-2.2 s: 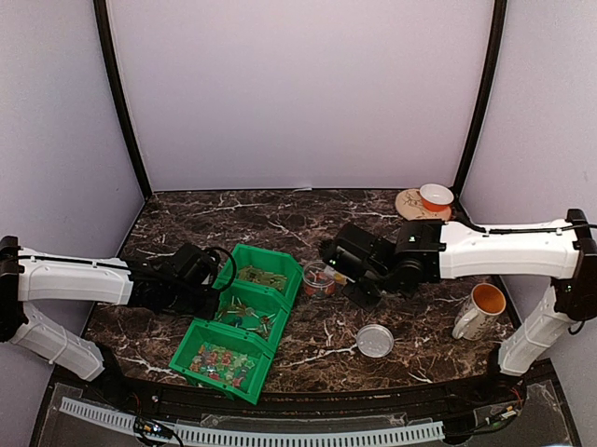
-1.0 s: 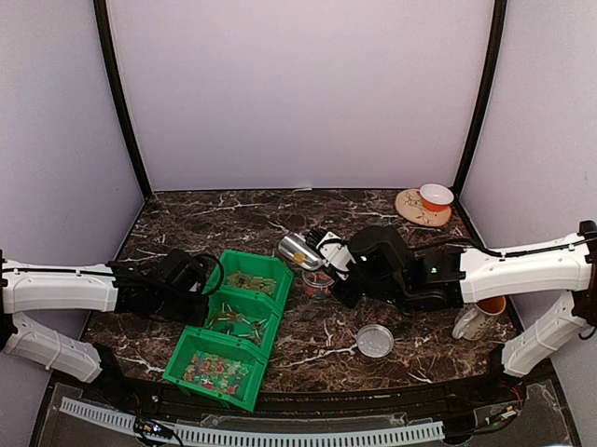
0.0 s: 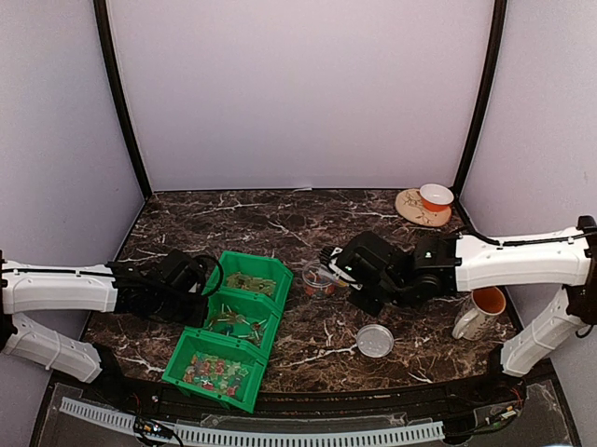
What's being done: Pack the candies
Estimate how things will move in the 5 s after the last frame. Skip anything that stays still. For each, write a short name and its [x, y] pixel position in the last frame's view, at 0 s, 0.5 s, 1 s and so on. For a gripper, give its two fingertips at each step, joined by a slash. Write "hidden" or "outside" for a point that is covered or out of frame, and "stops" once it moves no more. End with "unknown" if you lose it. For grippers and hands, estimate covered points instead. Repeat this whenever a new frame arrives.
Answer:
green three-compartment candy bin: [232, 329] [232, 329] [232, 329] [232, 329] [232, 329] [232, 329] [233, 330] [234, 330] [236, 329] [231, 324] [221, 324]
metal scoop: [331, 276] [325, 276] hidden hidden [324, 273] [322, 274] [320, 274] [318, 274] [310, 277] hidden hidden
robot's left gripper: [202, 313]/[206, 313] [202, 313]/[206, 313] [201, 312]/[208, 314] [191, 304]/[212, 308] [194, 284]/[220, 289] [199, 277]/[226, 281] [211, 276]/[231, 279] [216, 276]/[226, 278] [219, 275]/[223, 275] [227, 264]/[231, 266] [228, 263]/[231, 265]
robot's right gripper: [357, 283]/[358, 281] [358, 282]/[359, 279] [357, 278]/[358, 275] [355, 273]/[356, 270] [351, 273]/[353, 270] [351, 283]/[353, 280] [353, 283]/[354, 280] [351, 282]/[353, 279] [331, 277]/[332, 274] [307, 277]/[308, 274] [299, 284]/[299, 281]

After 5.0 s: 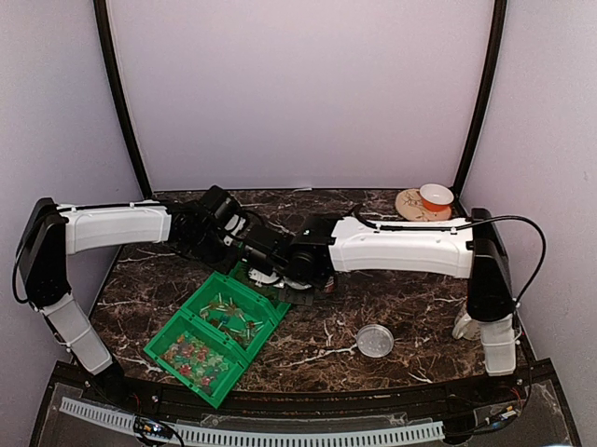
metal scoop: hidden hidden hidden hidden [252, 285] [267, 282] [279, 257] [307, 257] [333, 267] stops
robot's right gripper: [298, 283]/[298, 280] [285, 285]/[285, 282] [275, 288]/[275, 285] [259, 292]/[260, 289] [263, 298]/[264, 296] [282, 295]/[283, 293] [295, 275]/[297, 274] [325, 270]/[327, 268] [356, 277]/[358, 274] [365, 281]/[366, 278] [360, 278]/[361, 275]

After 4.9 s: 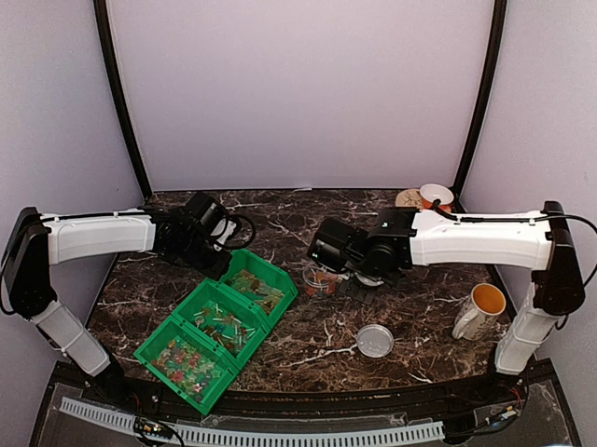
green three-compartment candy bin: [215, 327] [215, 327] [218, 325] [226, 320] [228, 316] [229, 315] [229, 316] [232, 325] [242, 328] [237, 317] [225, 320]
robot's left gripper: [222, 268]/[225, 270] [222, 268]/[225, 270] [226, 267]/[229, 269] [227, 267]/[230, 267] [218, 265]/[223, 265] [213, 267]/[222, 269] [218, 270]/[221, 271] [224, 280]/[226, 280] [237, 292]/[239, 291] [230, 272]/[232, 272] [222, 267]/[225, 267]
robot's right gripper: [360, 279]/[361, 276] [355, 268]/[356, 265] [323, 262]/[324, 259] [331, 239]/[333, 236] [336, 244]/[338, 241] [340, 248]/[342, 245] [341, 249]/[343, 246] [343, 245]/[345, 243] [343, 245]/[345, 242] [327, 248]/[329, 245] [302, 270]/[303, 267]

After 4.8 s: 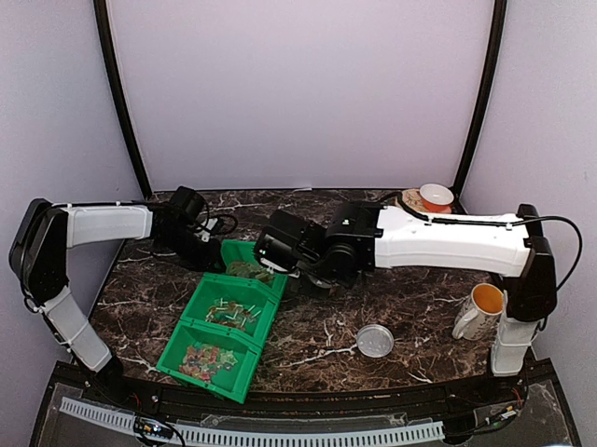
green three-compartment candy bin: [227, 318] [223, 322] [220, 325] [219, 329] [217, 331] [213, 331] [213, 330] [214, 330] [219, 330] stops
metal scoop: hidden hidden hidden hidden hidden [243, 288] [245, 287] [250, 288] [259, 287] [273, 271] [286, 258]
robot's left gripper: [222, 270]/[225, 270] [224, 272]/[227, 273] [226, 276]/[229, 277] [226, 281]/[229, 282] [225, 281]/[228, 283] [221, 281]/[224, 282] [219, 279]/[222, 280] [224, 277]/[227, 279] [230, 276]/[233, 277] [227, 272]/[230, 273] [225, 273]/[228, 274]
robot's right gripper: [308, 269]/[309, 266] [292, 279]/[293, 276] [284, 285]/[284, 282] [274, 294]/[273, 291] [270, 295]/[271, 292] [260, 297]/[260, 294] [260, 300]/[262, 298] [266, 299]/[268, 297] [275, 297]/[277, 295] [291, 285]/[292, 282] [301, 276]/[303, 274]

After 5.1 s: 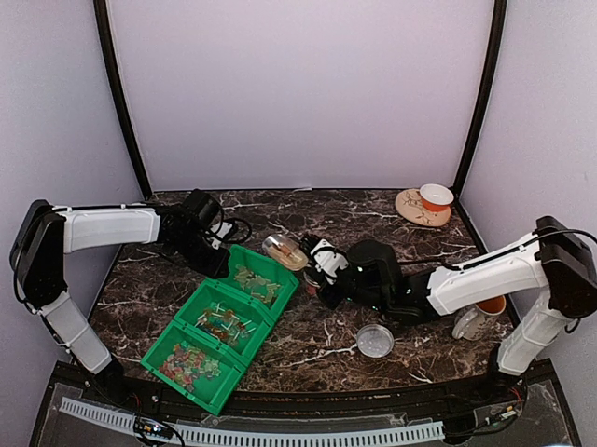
green three-compartment candy bin: [219, 326] [219, 326] [219, 326] [219, 326] [219, 326] [219, 326] [219, 326] [220, 326] [227, 328] [238, 330] [229, 329]
metal scoop: [290, 254] [319, 258] [337, 269] [336, 270] [336, 271] [334, 274] [316, 275] [283, 279] [265, 283] hidden hidden
robot's left gripper: [224, 273]/[227, 274] [224, 274]/[227, 275] [224, 274]/[227, 275] [224, 274]/[227, 275] [224, 274]/[226, 275] [224, 274]/[226, 275] [223, 274]/[226, 275] [224, 274]/[227, 275] [234, 275]/[237, 275] [242, 285]/[244, 284] [220, 275]/[223, 276]
robot's right gripper: [307, 269]/[308, 267] [340, 272]/[342, 270] [357, 278]/[359, 275] [361, 280]/[362, 277] [365, 279]/[366, 276] [359, 283]/[360, 280] [352, 277]/[353, 274] [306, 287]/[307, 284] [298, 247]/[300, 244] [306, 254]/[308, 251] [300, 275]/[301, 272]

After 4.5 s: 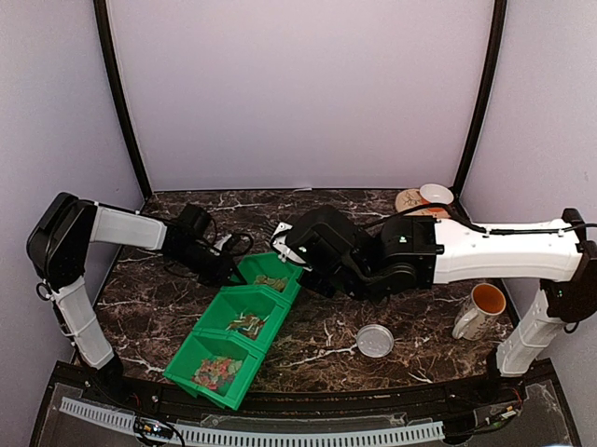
green three-compartment candy bin: [239, 330] [230, 329] [220, 329] stops
metal scoop: hidden hidden hidden hidden hidden hidden [246, 284] [255, 281] [265, 278] [277, 271] [307, 243]
robot's left gripper: [242, 285]/[244, 285] [220, 275]/[223, 275] [221, 278]/[224, 279] stops
robot's right gripper: [306, 254]/[308, 251] [301, 273]/[302, 270] [290, 286]/[291, 284] [277, 294]/[277, 292] [261, 296]/[262, 294] [262, 302]/[263, 300] [263, 294]/[265, 292] [270, 295]/[272, 293] [278, 296]/[280, 294] [291, 285]/[293, 284] [323, 261]/[325, 259]

